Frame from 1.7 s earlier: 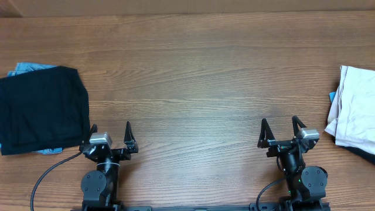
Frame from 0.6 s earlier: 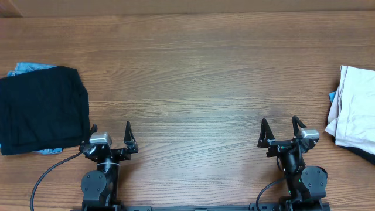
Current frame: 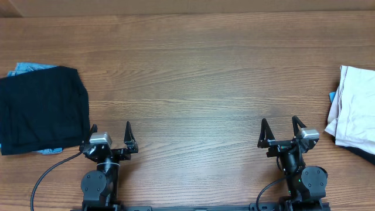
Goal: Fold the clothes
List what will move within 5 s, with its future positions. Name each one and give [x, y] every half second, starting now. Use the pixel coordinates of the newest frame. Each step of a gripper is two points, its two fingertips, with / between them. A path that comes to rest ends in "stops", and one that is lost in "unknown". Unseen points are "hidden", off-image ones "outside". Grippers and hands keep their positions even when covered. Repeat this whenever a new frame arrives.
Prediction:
black shorts: [43, 110] [43, 110] [43, 110] [43, 110] [43, 110] [43, 110] [82, 90] [143, 78] [166, 80] stops
robot's left gripper: [96, 126]/[127, 123] [92, 123]/[125, 121] [89, 115]/[124, 114] [17, 153]/[37, 123] [3, 145]/[21, 124] [8, 146]/[20, 132] [49, 70]/[49, 70] [178, 37]/[178, 37] [113, 9]/[113, 9] [122, 37]/[150, 38] [157, 74]/[179, 83]
robot's right gripper: [264, 119]/[293, 117] [264, 120]/[290, 120] [267, 106]/[295, 112] [261, 107]/[290, 113] [261, 108]/[290, 113] [261, 109]/[290, 114] stops

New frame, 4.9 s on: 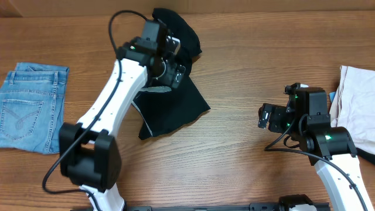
black shorts: [168, 83] [159, 83] [151, 82] [129, 90] [123, 94] [123, 94] [121, 93] [120, 92] [138, 95] [139, 89] [139, 89]
robot's left gripper: [153, 68]/[178, 77] [164, 84]/[164, 84] [85, 33]/[85, 33] [44, 44]/[63, 42] [123, 114]/[152, 108] [117, 138]/[139, 141] [128, 136]/[145, 142] [134, 140]/[134, 140] [115, 76]/[115, 76] [96, 59]/[96, 59] [93, 60]/[94, 60]
robot's right gripper: [260, 111]/[289, 117] [260, 111]/[289, 117] [254, 111]/[283, 115] [216, 120]/[233, 119] [228, 118]/[250, 119] [233, 117]/[257, 118] [233, 117]/[258, 118] [234, 117]/[258, 118] [195, 119]/[215, 111] [171, 126]/[191, 125] [174, 127]/[187, 128]

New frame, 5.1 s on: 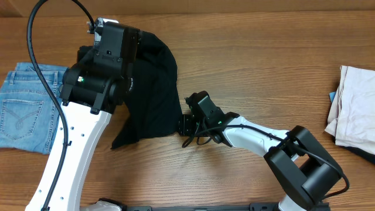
black shorts: [139, 89] [164, 95] [187, 100] [187, 100] [189, 97] [193, 101] [197, 108] [196, 108] [191, 105] [185, 106] [183, 104]
robot's left gripper: [93, 60]/[93, 60] [99, 70]/[99, 70] [137, 112]/[137, 112] [145, 114]/[145, 114] [145, 116]/[145, 116] [164, 151]/[174, 153] [159, 128]/[171, 129] [142, 109]/[142, 109] [122, 88]/[122, 88] [127, 96]/[132, 94] [129, 104]/[133, 103]
robot's right gripper: [177, 128]/[183, 128] [250, 82]/[251, 82] [263, 106]/[278, 110] [230, 146]/[244, 150] [231, 148]/[231, 148] [290, 115]/[290, 115] [295, 116]/[303, 120] [275, 109]/[282, 112] stops

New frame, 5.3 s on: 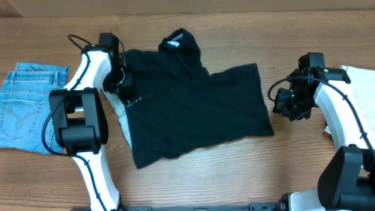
black shorts: [182, 103] [177, 101] [177, 101] [177, 101] [180, 102] [192, 98] [192, 98] [193, 98] [198, 97] [200, 99] [200, 100]
robot's left gripper: [125, 92]/[128, 91] [113, 86]/[122, 82] [127, 89]/[136, 87] [113, 112]/[126, 110] [113, 111]/[126, 109] [111, 109]/[126, 107] [115, 94]/[133, 92] [131, 78]/[144, 78] [138, 82]/[138, 82] [139, 87]/[139, 87] [139, 87]/[139, 87]
robot's right gripper: [274, 111]/[283, 114] [274, 111]/[282, 114] [234, 45]/[254, 46] [177, 34]/[199, 28] [208, 41]/[208, 41] [271, 55]/[280, 60] [231, 54]/[246, 48] [236, 65]/[240, 62] [275, 60]/[275, 60] [286, 80]/[291, 82] [223, 57]/[236, 51]

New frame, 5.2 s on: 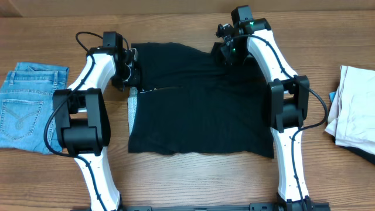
robot's left gripper: [139, 87]/[139, 87] [139, 87]/[139, 87] [139, 87]/[139, 87] [141, 88]/[141, 88] [132, 98]/[144, 97] [117, 101]/[134, 99] [121, 143]/[142, 139] [139, 185]/[158, 173] [137, 171]/[157, 156] [148, 167]/[150, 165] [143, 152]/[143, 152]
robot's right gripper: [223, 61]/[233, 56] [223, 56]/[235, 48] [228, 49]/[228, 49] [281, 46]/[287, 48] [291, 50]/[304, 55] [301, 66]/[315, 72] [273, 114]/[298, 130] [261, 132]/[283, 150] [261, 133]/[282, 152] [261, 134]/[282, 153] [259, 142]/[281, 162]

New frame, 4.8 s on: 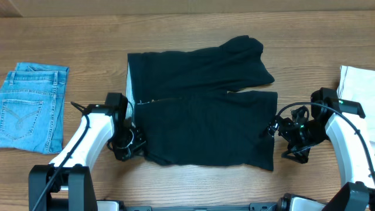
black shorts: [203, 104] [203, 104] [203, 104] [200, 104] [196, 102] [195, 96] [193, 92] [193, 91] [193, 91] [196, 91] [159, 98]
robot's left gripper: [145, 155]/[145, 155] [142, 153]/[142, 153] [142, 154]/[142, 154] [137, 160]/[137, 160] [131, 147]/[131, 147] [125, 102]/[125, 102] [121, 88]/[126, 86] [112, 99]/[123, 94] [106, 108]/[131, 97] [134, 99]/[134, 98] [99, 104]/[99, 104]
robot's right gripper: [260, 137]/[282, 156] [254, 150]/[273, 172] [257, 156]/[264, 167] [267, 154]/[267, 155] [288, 122]/[288, 122] [264, 71]/[264, 71] [253, 56]/[255, 57] [249, 61]/[264, 63] [254, 79]/[270, 81] [254, 81]/[270, 84] [189, 92]/[193, 91]

